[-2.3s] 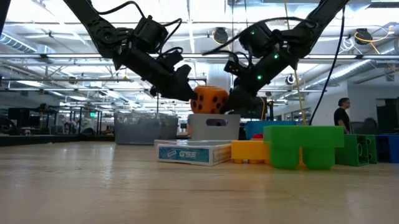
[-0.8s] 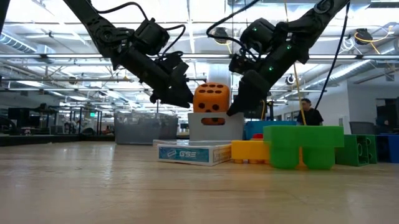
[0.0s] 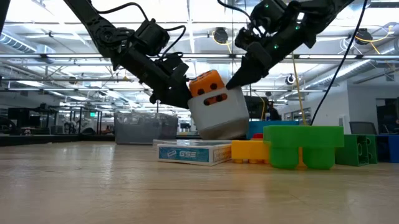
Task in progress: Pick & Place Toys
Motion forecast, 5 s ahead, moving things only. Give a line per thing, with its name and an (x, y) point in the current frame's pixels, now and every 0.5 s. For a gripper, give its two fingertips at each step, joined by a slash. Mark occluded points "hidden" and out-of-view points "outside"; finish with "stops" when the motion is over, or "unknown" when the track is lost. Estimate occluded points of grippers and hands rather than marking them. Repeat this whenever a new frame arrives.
orange plush die: (209, 91) (213, 102) (212, 104) (212, 105) (213, 106) (215, 108) (215, 110) (214, 111) (212, 111) (210, 113) (209, 117)
white plastic bin: (219, 114) (218, 129) (218, 129) (218, 129) (219, 129) (221, 129) (223, 129) (223, 129) (221, 129) (219, 129) (216, 130)
robot's right gripper: (228, 88)/(228, 89) (229, 109)/(229, 110) (231, 110)/(233, 110) (236, 118)/(236, 118) (228, 117)/(228, 117) (227, 99)/(227, 99) (218, 98)/(218, 98) (222, 81)/(222, 81) (229, 117)/(229, 117) (228, 119)/(228, 119) (226, 128)/(226, 128)

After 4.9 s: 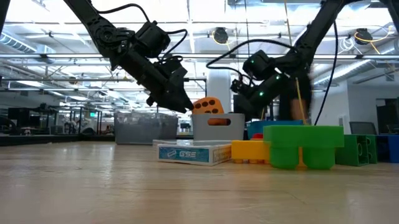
orange plush die: (209, 114) (209, 129) stops
white plastic bin: (218, 129) (209, 130) stops
red card box: (176, 146) (176, 146) (176, 146) (176, 146) (176, 146) (176, 146) (176, 146) (170, 146) (161, 147) (149, 147) (131, 148)
robot's left gripper: (188, 109)/(195, 106) (187, 111)/(194, 108) (182, 86)/(187, 82) (158, 102)/(163, 99) (148, 125)/(154, 126) (160, 116)/(165, 114) (168, 92)/(169, 81) (171, 88)/(161, 73) (169, 142)/(164, 138) (111, 125)/(107, 107) (102, 120)/(116, 107)
robot's right gripper: (228, 127)/(228, 127) (217, 112)/(217, 112) (219, 90)/(219, 90) (222, 90)/(222, 90) (218, 72)/(218, 72) (228, 62)/(228, 62) (256, 37)/(256, 38) (277, 25)/(271, 36) (276, 29)/(270, 41) stops

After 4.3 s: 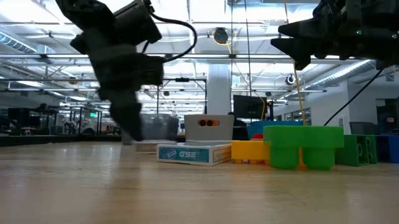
red card box: (156, 147) (138, 148) (120, 148) (105, 149) (105, 149) (107, 149) (105, 149) (105, 149) (105, 149) (103, 149) (109, 146)
robot's left gripper: (128, 147)/(126, 135) (105, 109)/(115, 93) (115, 104)/(132, 91) (112, 124)/(128, 123) (107, 127)/(131, 126) (108, 143)/(135, 141) (106, 124)/(134, 122) (97, 137)/(126, 138) (100, 143)/(128, 144) (95, 153)/(122, 155) (104, 152)/(125, 152)

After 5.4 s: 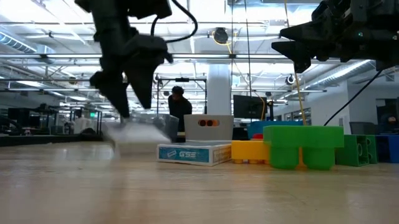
red card box: (137, 137) (138, 141) (140, 145) (142, 137) (145, 113) (149, 89) (149, 109) (149, 129) (149, 134) stops
robot's left gripper: (130, 117)/(151, 110) (140, 102)/(153, 93) (134, 139)/(149, 132) (131, 157)/(140, 164) (140, 135)/(149, 135) (143, 96)/(158, 89) (145, 106)/(161, 102) (145, 119)/(162, 117) (152, 80)/(168, 72) (169, 63)/(182, 52) (173, 73)/(180, 54)
robot's right gripper: (278, 33)/(271, 45) (278, 34)/(271, 45) (278, 34)/(271, 46) (278, 35)/(271, 46) (278, 36)/(271, 47) (278, 36)/(271, 47) (278, 37)/(271, 48) (278, 37)/(271, 48) (278, 38)/(271, 49) outside/(256, 14) outside/(246, 15)

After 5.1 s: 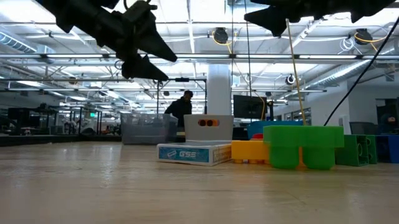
robot's left gripper: (170, 77)/(179, 57) (199, 101)/(212, 90) (214, 134)/(229, 132) (208, 139)/(224, 140) (197, 132)/(215, 134) (194, 136)/(215, 137) (197, 139)/(220, 137) (170, 137)/(186, 139) (190, 127)/(200, 128) (195, 133)/(203, 133) (193, 148)/(201, 151)
robot's right gripper: outside/(244, 18) (242, 6)/(237, 24) (243, 9)/(238, 26) stops

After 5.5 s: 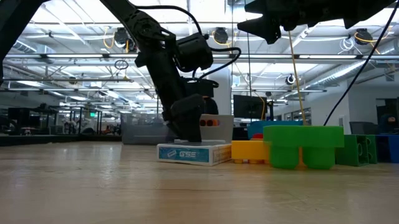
white card box: (199, 145) (181, 109) (163, 73) (151, 116) (148, 127) stops
blue card box: (196, 154) (196, 154) (196, 154) (196, 154) (196, 154) (196, 154) (196, 154) (196, 154) (195, 154) (156, 148) (155, 148)
robot's left gripper: (192, 150)/(200, 154) (186, 119)/(194, 120) (156, 76)/(168, 75) (143, 112)/(160, 114) (145, 108)/(161, 109) (165, 71)/(179, 62) (196, 79)/(192, 58) (216, 121)/(219, 119) (187, 151)/(187, 151) (155, 139)/(155, 141) (142, 135)/(154, 134)
robot's right gripper: (244, 9)/(238, 27) (247, 2)/(241, 20) (251, 3)/(244, 21) (252, 6)/(244, 23) (252, 7)/(244, 23) (252, 6)/(245, 24) (252, 13)/(245, 31) (254, 12)/(247, 32) (261, 6)/(250, 29) (256, 16)/(247, 37) (257, 17)/(248, 37)

